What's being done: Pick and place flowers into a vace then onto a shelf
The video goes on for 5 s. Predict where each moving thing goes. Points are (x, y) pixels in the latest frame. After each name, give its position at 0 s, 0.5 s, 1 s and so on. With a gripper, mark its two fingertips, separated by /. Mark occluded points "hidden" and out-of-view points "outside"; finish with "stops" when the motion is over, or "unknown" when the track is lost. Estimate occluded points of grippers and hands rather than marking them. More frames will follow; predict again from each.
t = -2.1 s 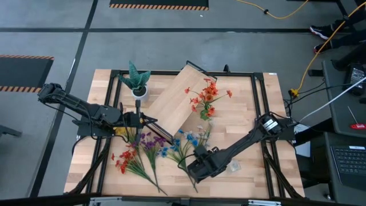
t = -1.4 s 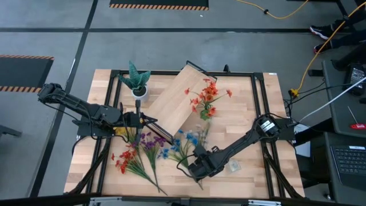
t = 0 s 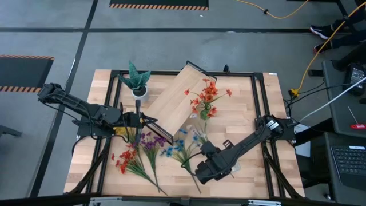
white flower bunch: (203, 142) (203, 141) (203, 137) (200, 133) (208, 133) (216, 126) (219, 119) (230, 118) (248, 120) (249, 111) (234, 99)
robot's right gripper: (215, 154)/(215, 154) (214, 153)/(215, 153) (214, 147)/(214, 147) (213, 145)/(213, 145) (220, 144)/(220, 144) (225, 138)/(225, 138) (232, 123)/(232, 123) (232, 130)/(232, 130) (237, 120)/(237, 120) (235, 112)/(235, 112) (228, 104)/(228, 104)

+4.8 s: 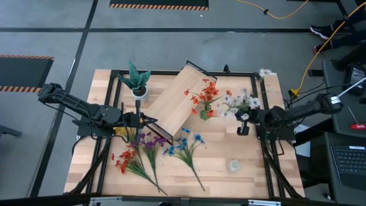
white flower bunch: (241, 103) (224, 93) (213, 92) (207, 92) (207, 93) (205, 94) (205, 95) (205, 96) stops
orange flower bunch: (207, 97) (207, 97) (206, 97) (205, 96) (206, 96) (205, 94) (205, 94) (205, 93) (204, 92) stops
robot's right gripper: (230, 108)/(230, 108) (220, 101)/(220, 101) (212, 99)/(212, 99) (209, 101)/(209, 101) (209, 102)/(209, 102) (207, 104)/(207, 104) (205, 104)/(206, 103) (205, 106)/(206, 102) (202, 105)/(203, 101) (202, 104)/(204, 100) (207, 105)/(209, 101)

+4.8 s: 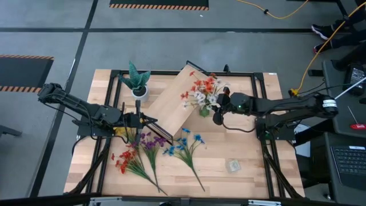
robot's left gripper: (158, 120)/(158, 120) (158, 120)/(158, 120) (158, 120)/(158, 120) (158, 120)/(158, 120) (158, 120)/(158, 120) (158, 120)/(158, 120) (158, 126)/(158, 126) (149, 127)/(149, 127) (145, 122)/(145, 122) stops
robot's right gripper: (206, 104)/(207, 100) (208, 107)/(210, 103) (213, 111)/(214, 107) (215, 125)/(215, 125) (214, 142)/(214, 142) (210, 161)/(210, 161) (204, 172)/(205, 172) (203, 173)/(203, 173) (192, 177)/(194, 173) (187, 172)/(192, 165) (189, 171)/(194, 165)

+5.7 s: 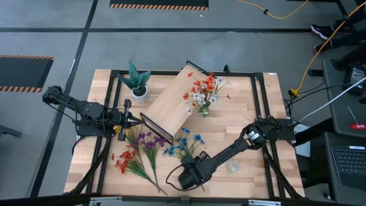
blue flower bunch: (186, 153) (186, 154) (193, 158) (195, 156) (197, 149) (209, 126) (222, 130) (236, 138) (243, 119) (259, 112) (266, 107)
robot's right gripper: (188, 167)/(193, 162) (192, 164)/(192, 163) (205, 168)/(205, 168) (207, 170)/(207, 170) (209, 161)/(209, 161) (220, 137)/(220, 137) (229, 136)/(229, 136) (240, 138)/(240, 137) (242, 130)/(242, 129) (251, 116)/(251, 116) (259, 111)/(259, 111)

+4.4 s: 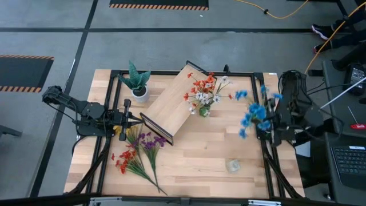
white flower bunch: (207, 98) (207, 98) (207, 98) (207, 98) (207, 98) (207, 98) (207, 98) (207, 98) (203, 97) (202, 96) (201, 93)
blue flower bunch: (257, 113) (265, 108) (272, 105) (260, 109) (244, 110) (238, 106) (231, 103) (225, 102) (213, 96) (213, 96) (209, 98)
robot's right gripper: (251, 120)/(251, 120) (254, 112)/(254, 112) (255, 109)/(255, 109) (246, 113)/(246, 113) (234, 116)/(234, 115) (227, 110)/(227, 110) (220, 106)/(220, 105) (217, 105)/(217, 105) (209, 99)/(209, 99) (209, 99)/(209, 99) (205, 101)/(205, 101)

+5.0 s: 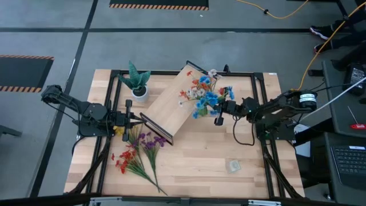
white flower bunch: (201, 93) (201, 92) (204, 91) (208, 90) (211, 89) stops
orange flower bunch: (201, 90) (201, 89) (206, 88) (211, 88) (216, 88) (218, 89) stops
robot's right gripper: (205, 101)/(205, 101) (204, 101)/(204, 101) (204, 101)/(204, 100) (207, 102)/(207, 102) (210, 103)/(210, 103) (209, 105)/(210, 104) (209, 106)/(210, 103) (209, 108)/(211, 104) (211, 108)/(212, 103) (213, 108)/(214, 104) (215, 111)/(216, 106)

